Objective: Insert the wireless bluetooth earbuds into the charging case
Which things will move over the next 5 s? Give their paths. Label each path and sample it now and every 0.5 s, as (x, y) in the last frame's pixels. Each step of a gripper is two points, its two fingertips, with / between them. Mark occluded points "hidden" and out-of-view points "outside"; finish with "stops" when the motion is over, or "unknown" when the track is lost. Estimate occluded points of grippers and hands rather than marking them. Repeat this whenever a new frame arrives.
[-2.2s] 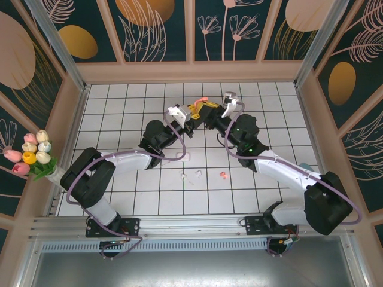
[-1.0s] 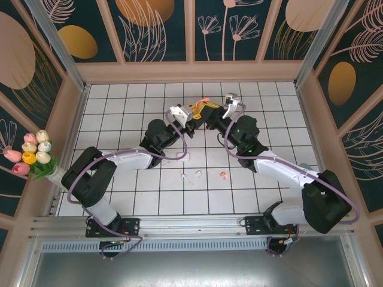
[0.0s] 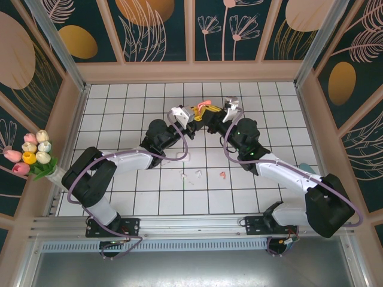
pink charging case: (204, 106) (204, 106) (203, 108) (200, 115) (199, 117) (199, 121) (200, 123) (200, 123) (200, 123) hidden hidden
first pink earbud: hidden (203, 108) (202, 110) (200, 116) (199, 118) (199, 122) (199, 126) hidden hidden hidden hidden
robot's left gripper: (203, 110)/(206, 114) (203, 110)/(206, 114) (202, 112)/(205, 116) (200, 119)/(203, 122) (199, 121)/(202, 125) (198, 122)/(201, 125) (199, 126)/(202, 129) stops
robot's right gripper: (203, 108)/(206, 107) (204, 108)/(206, 108) (205, 111)/(205, 111) (202, 117)/(206, 116) (202, 118)/(207, 118) (202, 115)/(211, 115) (203, 121)/(212, 121) (197, 126)/(205, 126) (196, 126)/(204, 126) (195, 126)/(202, 126) (196, 126)/(199, 126)

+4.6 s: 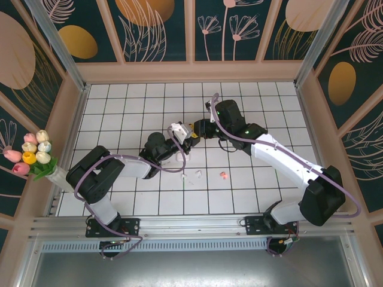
pink charging case: hidden hidden hidden hidden (201, 129) (201, 126) (196, 127) (195, 125) (196, 122) stops
first pink earbud: hidden hidden hidden hidden hidden hidden hidden (253, 128) (250, 129) (236, 137) (223, 143)
robot's left gripper: (200, 128)/(203, 131) (200, 128)/(202, 132) (200, 128)/(202, 132) (198, 131)/(201, 135) (200, 131)/(203, 134) (199, 128)/(202, 132) (194, 132)/(197, 135) (194, 128)/(197, 131) (195, 125)/(198, 128) (195, 124)/(198, 127) (192, 124)/(195, 127)
robot's right gripper: (195, 127)/(201, 126) (196, 126)/(199, 126) (196, 127)/(201, 127) (196, 130)/(199, 130) (202, 128)/(204, 128) (211, 130)/(212, 130) (241, 136)/(249, 142) (261, 119)/(268, 126) (255, 120)/(260, 124) (229, 134)/(233, 137) (230, 135)/(236, 139)

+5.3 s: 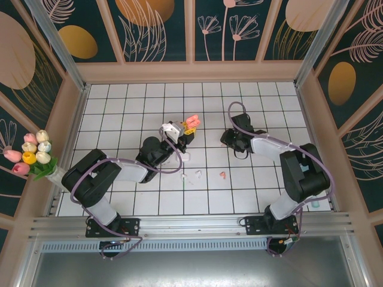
pink charging case: (193, 121) (191, 120) (191, 120) (190, 120) (190, 119) (188, 118) (183, 116) stops
first pink earbud: (224, 143) hidden hidden hidden (214, 148) (214, 148) hidden hidden hidden hidden hidden
robot's left gripper: (191, 124)/(195, 127) (190, 123)/(193, 126) (189, 123)/(193, 126) (189, 123)/(192, 126) (189, 122)/(192, 125) (188, 122)/(192, 125) (180, 118)/(184, 121) stops
robot's right gripper: (225, 139)/(232, 143) (221, 140)/(227, 144) (223, 141)/(228, 144) (219, 140)/(222, 141) (214, 148)/(217, 150) (222, 140)/(228, 143) (215, 141)/(223, 143) (211, 144)/(219, 145) stops

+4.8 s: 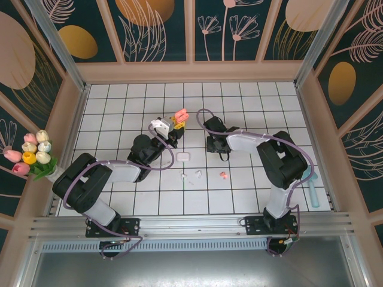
pink charging case: (181, 115) (181, 115) (181, 115) (181, 115) (183, 116) (187, 119) (191, 118) (195, 118) stops
robot's left gripper: (180, 119)/(184, 121) (180, 119)/(184, 121) (180, 119)/(184, 121) (180, 119)/(184, 121) (181, 119)/(185, 122) (186, 123)/(189, 126) (194, 121)/(196, 125) stops
robot's right gripper: (212, 147)/(219, 147) (208, 148)/(216, 149) (210, 148)/(217, 148) (211, 148)/(217, 148) (214, 145)/(218, 146) (210, 121)/(214, 122) (194, 114)/(198, 113) (191, 115)/(195, 114) (191, 117)/(195, 117) (189, 120)/(193, 119) (186, 122)/(195, 119)

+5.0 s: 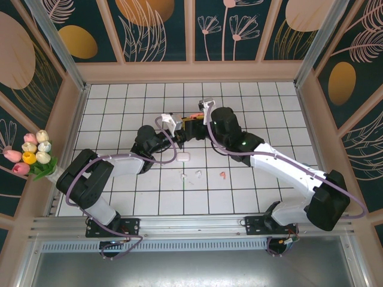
pink charging case: (197, 118) (197, 117) hidden hidden hidden hidden (191, 112) stops
robot's left gripper: (196, 122)/(198, 125) (195, 120)/(197, 123) (189, 114)/(193, 117) stops
robot's right gripper: (186, 122)/(195, 119) (191, 106)/(203, 107) (186, 114)/(200, 117) (185, 113)/(200, 116) (184, 113)/(198, 116) (188, 113)/(202, 116) (193, 113)/(206, 116) (188, 113)/(198, 116) (187, 115)/(196, 117) (203, 111)/(211, 113) (194, 116)/(201, 117)

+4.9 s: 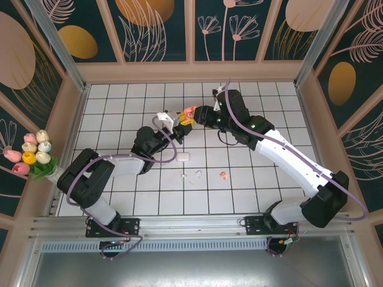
robot's right gripper: (196, 113)/(204, 115) (194, 120)/(198, 121) (192, 117)/(195, 118) (197, 114)/(200, 115) (220, 155)/(231, 158) (220, 171)/(233, 173) (214, 172)/(225, 173) (212, 174)/(224, 174) stops

